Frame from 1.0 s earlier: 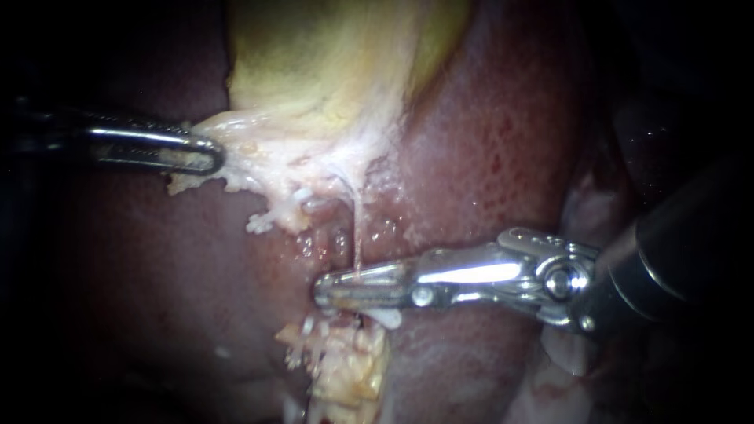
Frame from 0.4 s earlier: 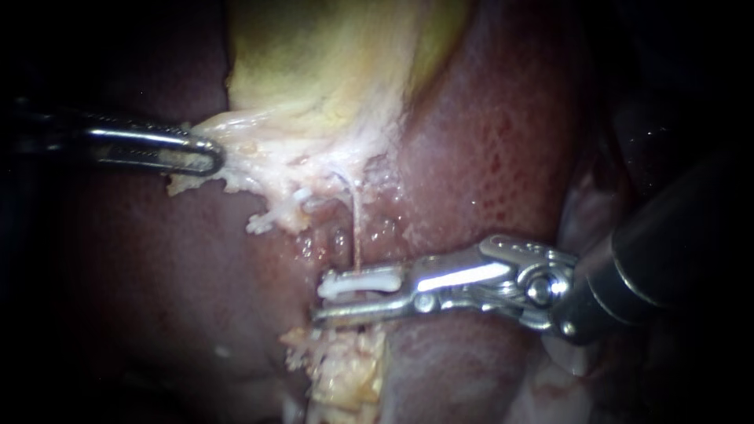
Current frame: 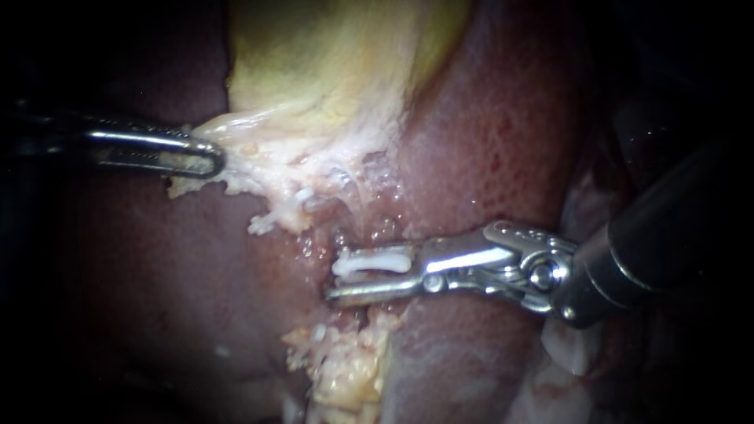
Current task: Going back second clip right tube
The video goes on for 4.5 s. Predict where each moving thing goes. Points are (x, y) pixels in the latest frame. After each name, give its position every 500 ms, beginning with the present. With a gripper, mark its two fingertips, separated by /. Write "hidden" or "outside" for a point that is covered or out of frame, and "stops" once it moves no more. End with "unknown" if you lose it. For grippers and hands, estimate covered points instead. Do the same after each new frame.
white surgical clip: (371, 261) (365, 256) (373, 254) (351, 266) (351, 271) (358, 264) (364, 258) (366, 259) stops
white surgical clip: (370, 290) (371, 289) (377, 287) (356, 297) (355, 300) (358, 290) (362, 280) stops
right gripper: (341, 253)/(329, 297) (356, 243)/(341, 284) (365, 240)/(351, 284) (352, 250)/(330, 294) (350, 253)/(331, 300) (358, 241)/(343, 293) (366, 230)/(355, 286) (397, 222)/(390, 287) (428, 215)/(426, 288) (452, 208)/(455, 289)

